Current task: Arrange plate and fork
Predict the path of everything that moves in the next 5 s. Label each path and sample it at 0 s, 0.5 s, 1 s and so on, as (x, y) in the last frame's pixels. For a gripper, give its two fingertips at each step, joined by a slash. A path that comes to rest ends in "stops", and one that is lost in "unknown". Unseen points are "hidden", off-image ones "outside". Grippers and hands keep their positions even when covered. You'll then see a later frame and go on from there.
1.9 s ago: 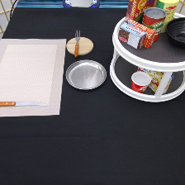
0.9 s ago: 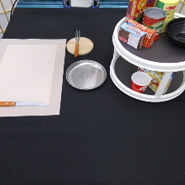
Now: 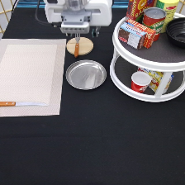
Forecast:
round metal plate: (86, 75) (86, 75) (86, 75) (86, 75) (86, 75) (86, 75) (78, 73) (65, 73) (52, 74) (38, 74) (25, 75)
gripper: (71, 35)/(93, 35) (70, 49)/(91, 50) (70, 61)/(90, 62) (71, 69)/(90, 70) (73, 75)/(92, 76) (71, 76)/(90, 77) (64, 76)/(82, 78) (50, 76)/(68, 79) (37, 76)/(55, 81) (24, 78)/(41, 84) (12, 76)/(27, 82)

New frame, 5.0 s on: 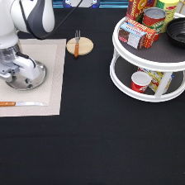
round metal plate: (25, 75) (21, 76) (23, 78) (25, 78) stops
gripper: (12, 76)/(27, 82) (11, 76)/(27, 82) (22, 77)/(38, 83) (13, 67)/(31, 75) (24, 55)/(43, 61) (38, 47)/(58, 51) (49, 42)/(70, 43) (61, 39)/(80, 38) (69, 38)/(87, 37) (66, 38)/(83, 38) (70, 43)/(87, 42)

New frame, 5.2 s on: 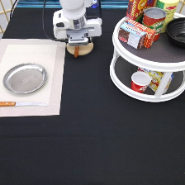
fork with wooden handle: (77, 44) (77, 44) (77, 44) (77, 44) (79, 44) (77, 44) (71, 41) (60, 34) (52, 35) (48, 38) (43, 40)
gripper: (71, 43)/(88, 42) (71, 44)/(87, 43) (71, 45)/(87, 44) (71, 45)/(87, 44) (73, 45)/(84, 44) (76, 45)/(79, 45) (71, 43)/(73, 43) (58, 34)/(60, 34) (50, 35)/(52, 36) (46, 42)/(48, 43) (42, 42)/(43, 44)

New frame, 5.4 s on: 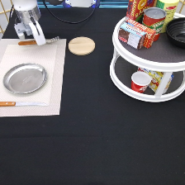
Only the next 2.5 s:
fork with wooden handle: (39, 41) (34, 44) (31, 46) (32, 47) stops
gripper: (39, 42)/(40, 43) (34, 44)/(34, 45) (31, 47)/(31, 48) (32, 47)/(32, 49) (33, 46)/(32, 50) (35, 33)/(34, 42)

